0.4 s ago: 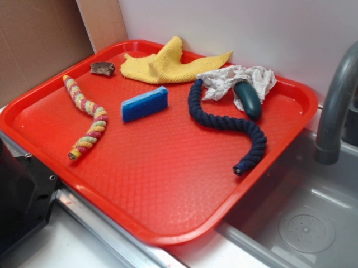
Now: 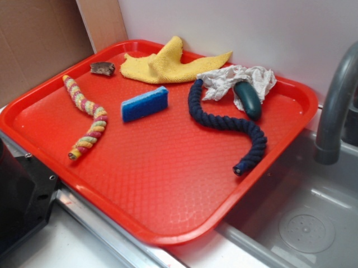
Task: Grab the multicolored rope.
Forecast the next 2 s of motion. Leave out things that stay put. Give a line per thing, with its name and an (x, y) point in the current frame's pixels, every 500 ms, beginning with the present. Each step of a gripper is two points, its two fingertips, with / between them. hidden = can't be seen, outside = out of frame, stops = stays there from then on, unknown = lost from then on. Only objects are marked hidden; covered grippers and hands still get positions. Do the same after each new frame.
robot gripper: outside (11, 38)/(41, 36) (36, 66)/(67, 59) (46, 93)/(79, 87) (67, 103)/(95, 98)

